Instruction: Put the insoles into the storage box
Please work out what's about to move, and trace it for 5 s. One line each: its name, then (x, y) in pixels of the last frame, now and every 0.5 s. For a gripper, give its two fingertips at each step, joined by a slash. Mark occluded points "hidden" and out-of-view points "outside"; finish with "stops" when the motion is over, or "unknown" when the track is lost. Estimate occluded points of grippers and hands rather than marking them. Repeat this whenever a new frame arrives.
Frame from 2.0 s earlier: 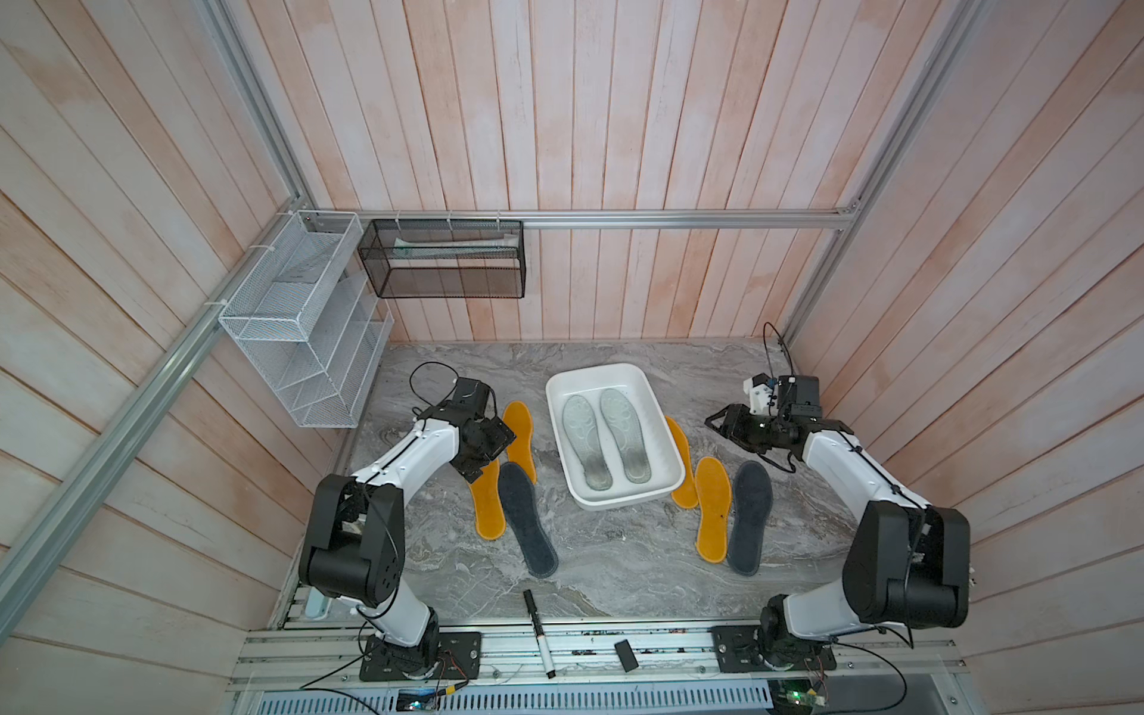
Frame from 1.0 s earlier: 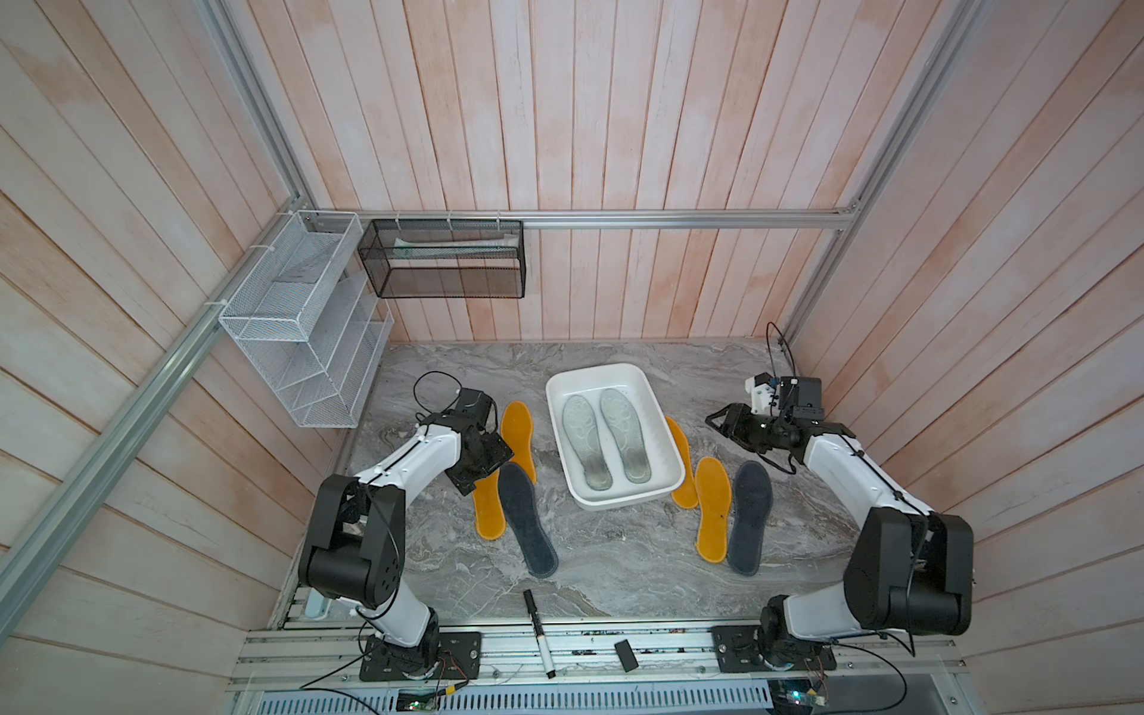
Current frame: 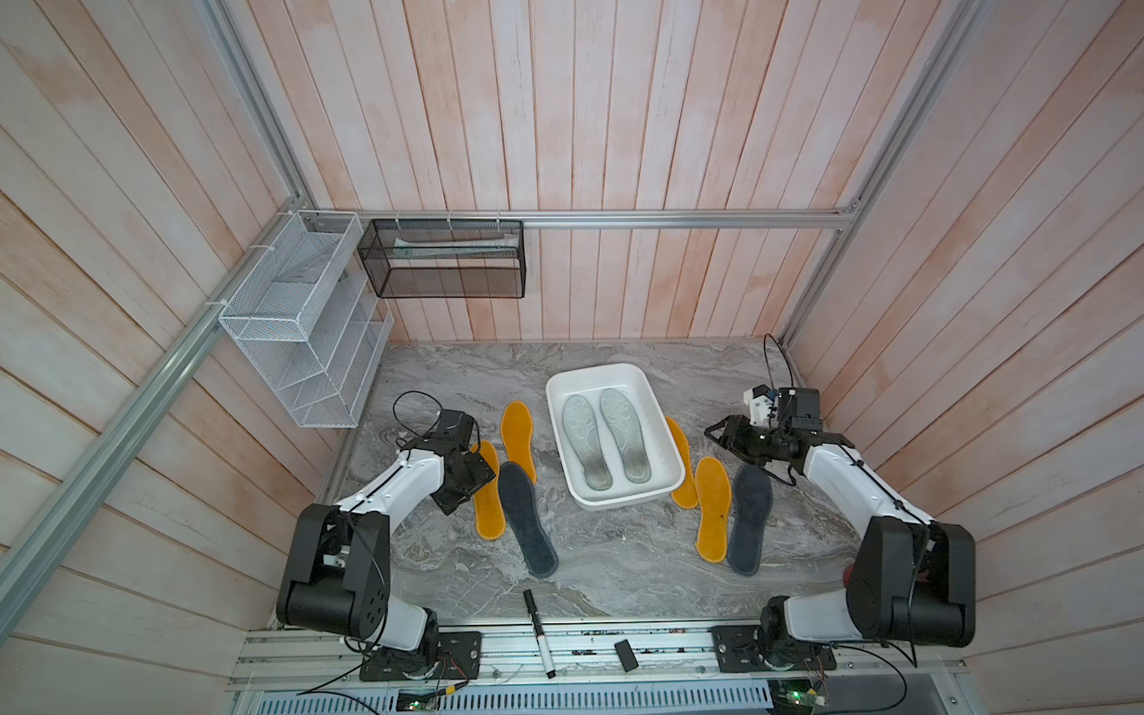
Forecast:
yellow insole: (488, 490) (487, 490) (485, 493) (483, 493) (481, 487) (478, 471) (502, 412) (572, 385) (599, 372) stops
robot's left gripper: (458, 502)/(486, 479) (463, 500)/(488, 483) (467, 499)/(484, 489) (471, 498)/(482, 490) (477, 493)/(479, 492) (473, 473)/(473, 472) (484, 413)/(485, 412) (572, 390)/(573, 390) (597, 378)/(597, 378) (597, 379)/(598, 379) (586, 382)/(607, 377)
robot's right gripper: (707, 432)/(721, 441) (706, 431)/(720, 441) (705, 431)/(718, 440) (704, 429)/(717, 438) (704, 421)/(717, 430) (704, 409)/(717, 418) (705, 372)/(716, 381) (656, 349)/(664, 355) (620, 355)/(626, 361) (606, 358)/(609, 361) (606, 359)/(606, 360)

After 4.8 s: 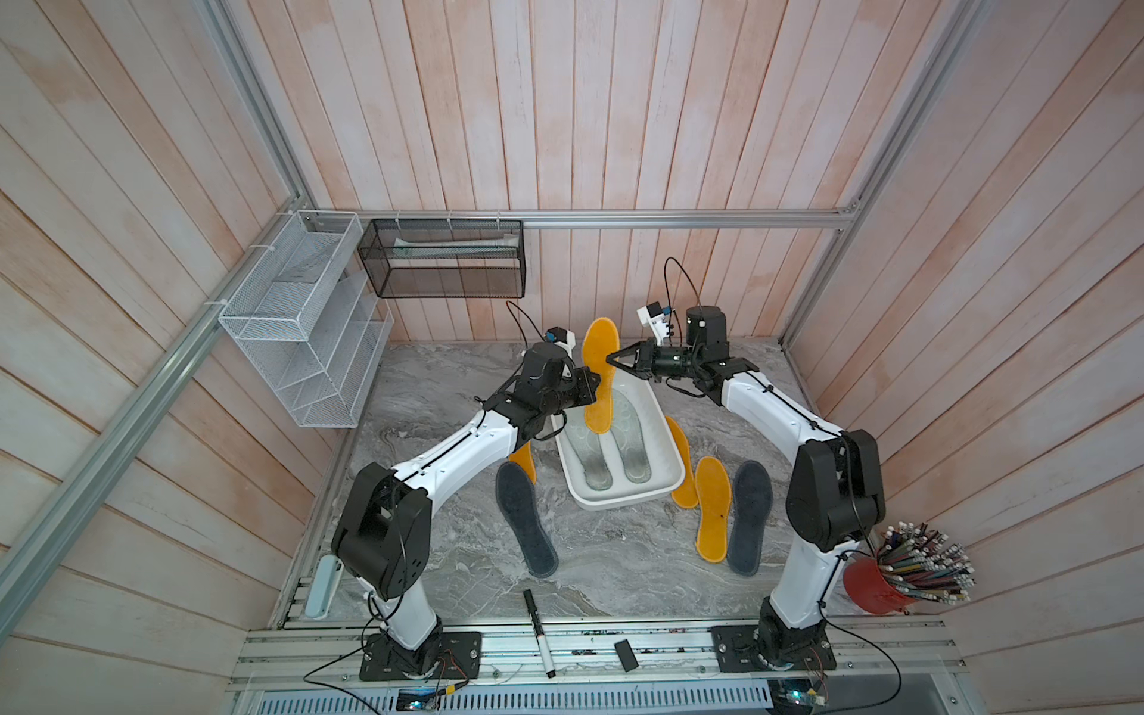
yellow insole: (599, 374) (597, 381) (594, 411) (588, 423) (584, 433) stops
robot's left gripper: (596, 379)/(600, 378) (550, 393)/(576, 384) (512, 394)/(542, 379) (515, 400)/(547, 383) (516, 402)/(548, 385) stops
robot's right gripper: (607, 359)/(607, 360) (602, 368)/(602, 368) (595, 395)/(596, 395) (586, 413)/(587, 413) stops

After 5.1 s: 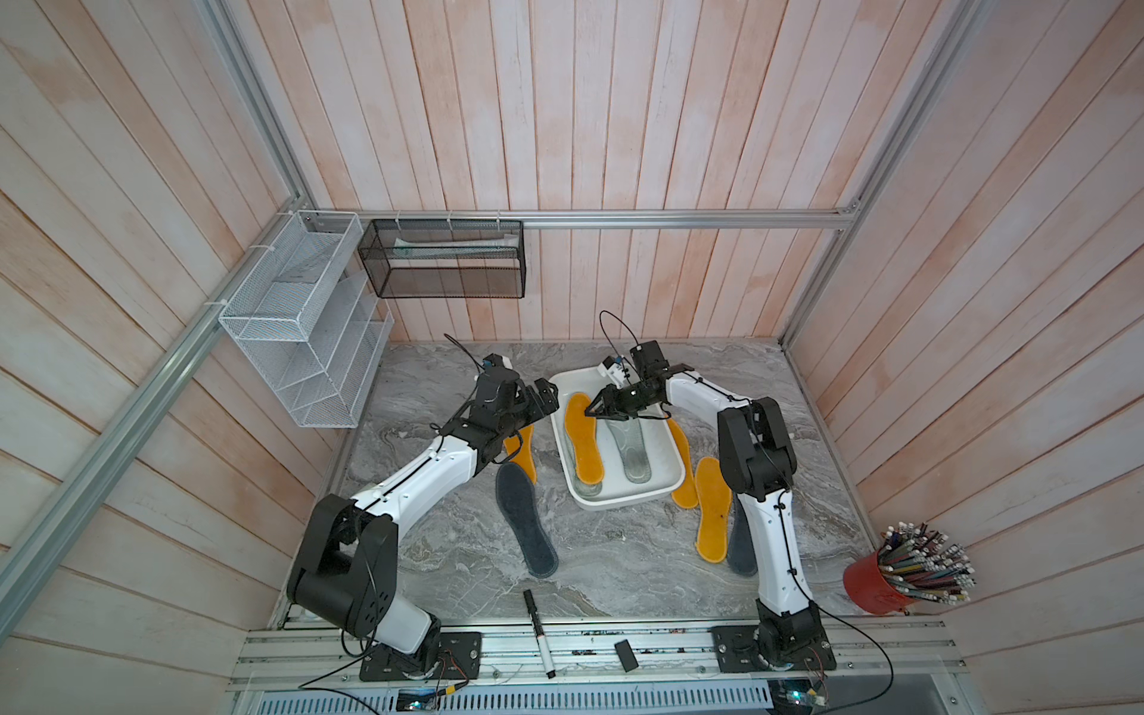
yellow insole: (713, 508) (713, 508) (713, 508) (713, 508) (713, 508) (713, 506) (713, 500) (713, 494) (711, 476) (693, 415) (663, 392)
robot's left gripper: (521, 406)/(556, 389) (525, 402)/(559, 384) (536, 380)/(570, 362) (540, 373)/(573, 355) (542, 374)/(574, 356) (541, 376)/(573, 357) (537, 378)/(568, 359) stops
robot's right gripper: (585, 414)/(592, 416) (600, 410)/(612, 411) (672, 392)/(687, 397) (704, 491)/(723, 500) (706, 514)/(732, 527) (705, 508)/(727, 519) (707, 508)/(728, 517) (716, 507)/(721, 509) (719, 489)/(721, 489) (731, 420)/(733, 420) (649, 405)/(651, 405)

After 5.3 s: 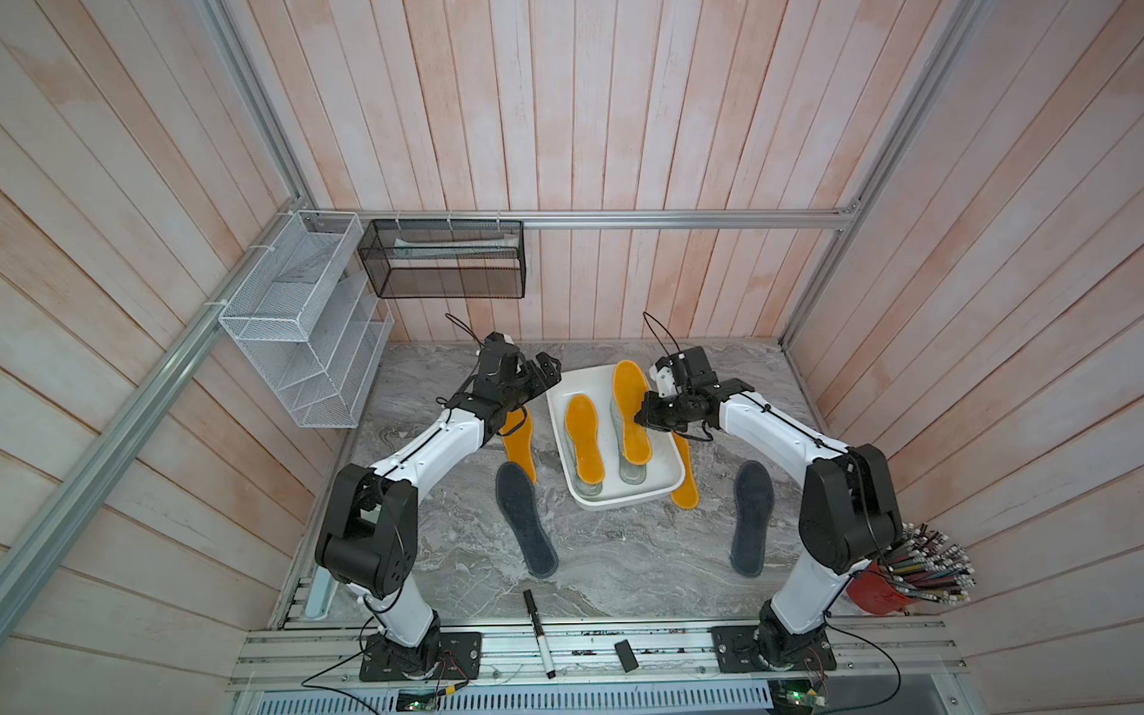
yellow insole: (633, 411) (629, 425) stops
robot's left gripper: (528, 384)/(559, 363) (521, 385)/(553, 364) (519, 388)/(550, 366) (518, 387)/(549, 366) (516, 391)/(546, 369) (501, 420)/(531, 393) (496, 449)/(529, 425) (492, 453)/(524, 436) stops
robot's right gripper: (636, 419)/(637, 419) (633, 434)/(634, 434) (632, 436)/(633, 436) (629, 433)/(636, 435) (627, 432)/(641, 435) (629, 419)/(650, 423) (627, 398)/(648, 402) stops

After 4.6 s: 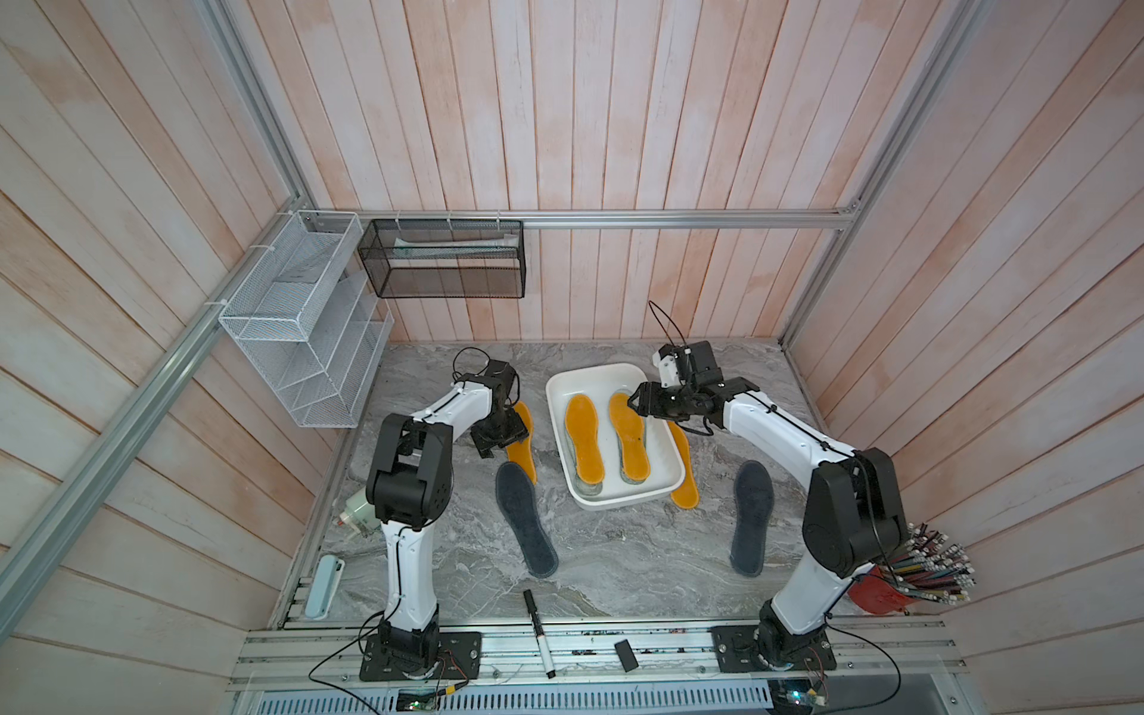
yellow insole: (518, 443) (515, 442) (511, 440) (511, 439) (510, 433) (504, 417) (496, 397) (493, 380) (497, 363) (536, 358) (578, 364)
dark grey insole: (524, 518) (524, 517) (523, 515) (521, 514) (523, 508) (519, 493) (514, 476) stops
robot's left gripper: (494, 454)/(520, 441) (492, 448)/(514, 440) (496, 445)/(511, 440) (500, 443)/(509, 440) (504, 438)/(508, 436) (502, 418)/(502, 418) (489, 397)/(490, 397) (487, 379)/(487, 379) (491, 373)/(492, 373) (508, 356)/(508, 356) (578, 373)/(578, 373)
robot's right gripper: (629, 402)/(650, 406) (629, 401)/(650, 405) (629, 401)/(650, 405) (629, 401)/(650, 405) (630, 400)/(651, 404) (631, 402)/(651, 405) (632, 402)/(653, 406) (632, 402)/(653, 406) (633, 401)/(654, 405) (629, 380)/(647, 383) (617, 343)/(632, 345)

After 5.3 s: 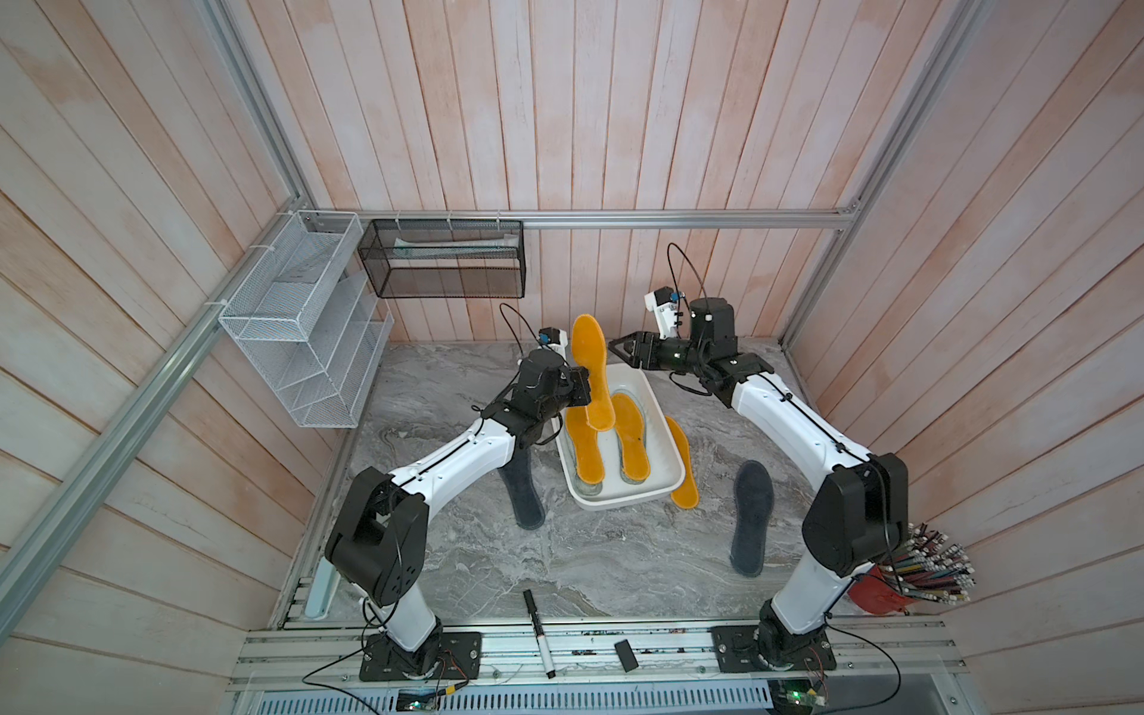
yellow insole: (594, 370) (598, 377) (596, 378) (591, 385) (587, 404) (585, 420) (584, 426) (583, 429) stops
robot's left gripper: (587, 373)/(587, 373) (592, 379)/(593, 379) (591, 380)/(592, 379) (567, 382)/(589, 378) (512, 387)/(550, 372) (505, 393)/(544, 376) stops
robot's right gripper: (610, 345)/(624, 346) (601, 359)/(610, 359) (601, 366)/(602, 366) (596, 373)/(597, 373) (596, 390)/(596, 390) (592, 409)/(592, 409) (589, 411)/(589, 411) (588, 417)/(589, 417) stops

